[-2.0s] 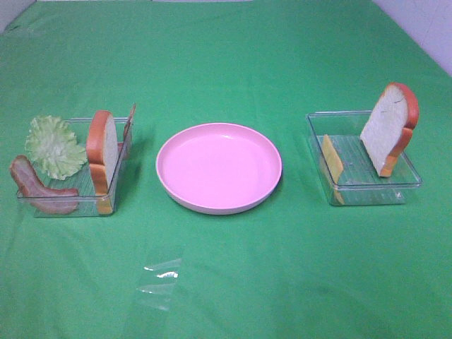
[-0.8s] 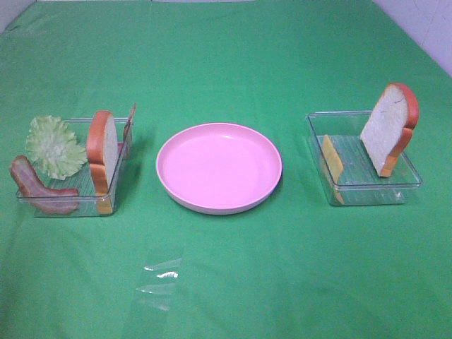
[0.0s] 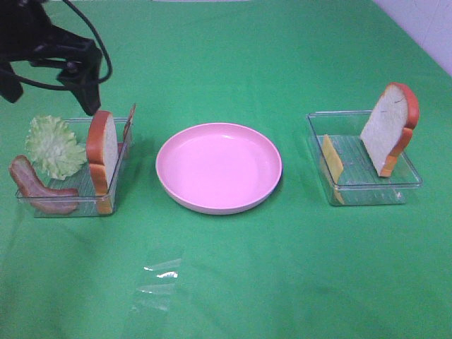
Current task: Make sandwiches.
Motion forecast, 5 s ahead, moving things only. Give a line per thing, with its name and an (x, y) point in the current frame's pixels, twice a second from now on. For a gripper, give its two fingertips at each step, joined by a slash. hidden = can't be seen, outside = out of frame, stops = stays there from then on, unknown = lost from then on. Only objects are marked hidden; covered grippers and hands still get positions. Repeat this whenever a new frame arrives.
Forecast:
white bread slice: (103, 160) (103, 160) (103, 160) (100, 162) (94, 139) (87, 103) (111, 77) (197, 98) (228, 140) (226, 146) (224, 152)
black robot gripper: (13, 102)/(92, 115) (51, 147)/(121, 162) (69, 153)/(117, 163) (79, 150)/(108, 160) (74, 125)/(98, 135) (64, 88)/(89, 97) (84, 62)/(110, 71) (167, 84)/(192, 91) (199, 129)/(226, 132) (193, 136)/(231, 134) (188, 143)/(237, 136)

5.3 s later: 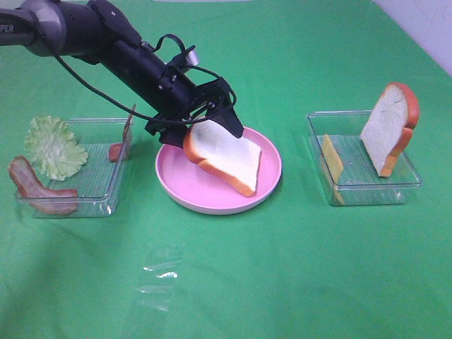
white bread slice: (222, 155) (220, 159) (217, 164) (215, 167) stops
green lettuce leaf: (54, 148) (54, 148) (54, 148) (54, 148) (54, 148) (54, 148) (54, 148) (55, 147) (88, 123) (169, 64) (243, 47)
black robot gripper: (186, 146)/(239, 137) (122, 112)/(172, 110) (59, 77)/(105, 82) (0, 49)/(42, 60) (0, 105)/(53, 113) (3, 133)/(58, 138) (18, 140)/(49, 142) (32, 141)/(43, 143) (70, 114)/(76, 116) (153, 48)/(159, 50) (232, 30)/(237, 32)

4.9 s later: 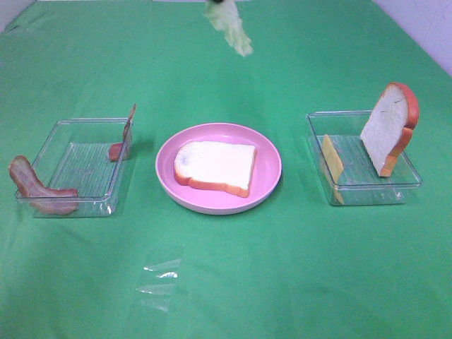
green lettuce leaf: (228, 21) (270, 106) (255, 142) (233, 150) (229, 152) (226, 153) (222, 156) stops
black robot gripper: (214, 0)/(220, 2) (264, 99)/(270, 101) (246, 136)/(251, 138) (217, 143)/(222, 146) (213, 145)/(218, 148) (208, 147)/(213, 150) (186, 126)/(232, 134) (124, 87)/(189, 96) (72, 69)/(140, 77) (89, 109)/(152, 116) (98, 119)/(150, 125)

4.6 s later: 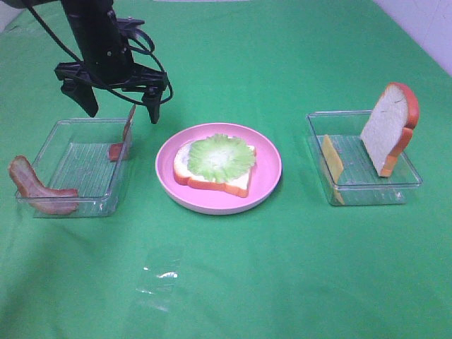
bacon strip: (125, 136) (125, 136) (124, 136) (123, 135) (120, 108) (196, 98) (255, 114) (264, 150) (240, 158) (225, 159) (220, 163)
black robot gripper: (93, 117)/(154, 124) (100, 120)/(149, 126) (112, 122)/(140, 126) (124, 121)/(129, 122) (117, 93)/(122, 95) (187, 81)/(193, 83) (243, 97)/(249, 99) (247, 136)/(252, 137) (218, 142)/(223, 144) (201, 143)/(206, 144) (184, 141)/(210, 147)

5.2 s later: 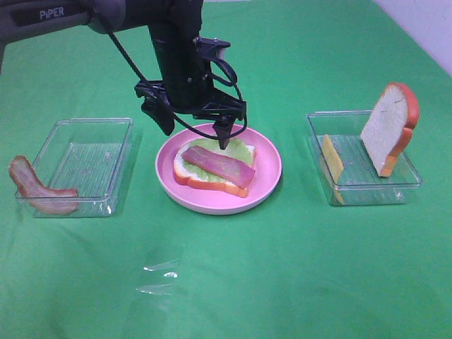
bacon strip: (39, 191) (39, 191) (39, 191) (39, 191) (39, 191) (39, 191) (39, 191) (39, 191) (40, 181) (68, 103) (175, 61)
black robot gripper: (168, 136)/(223, 150) (146, 89)/(212, 104) (0, 97)/(71, 109) (0, 130)/(46, 139) (0, 160)/(48, 169) (0, 171)/(50, 179) (1, 176)/(45, 180) (14, 177)/(31, 179) (19, 165)/(25, 167) (47, 88)/(54, 89) (155, 45)/(162, 46)

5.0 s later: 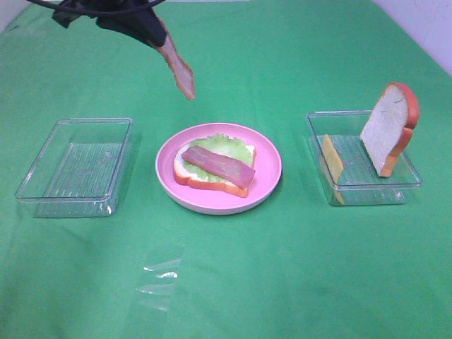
bacon strip: (175, 61) (232, 117) (261, 137) (233, 151) (222, 154) (220, 157) (218, 159) stops
black robot gripper: (155, 45)/(162, 46) (221, 104)/(227, 106) (251, 126)/(257, 128) (211, 140)/(216, 142) (194, 143)/(200, 145) (180, 131)/(206, 137) (166, 119)/(212, 128) (130, 103)/(187, 114) (52, 78)/(101, 89) (0, 61)/(44, 73) outside

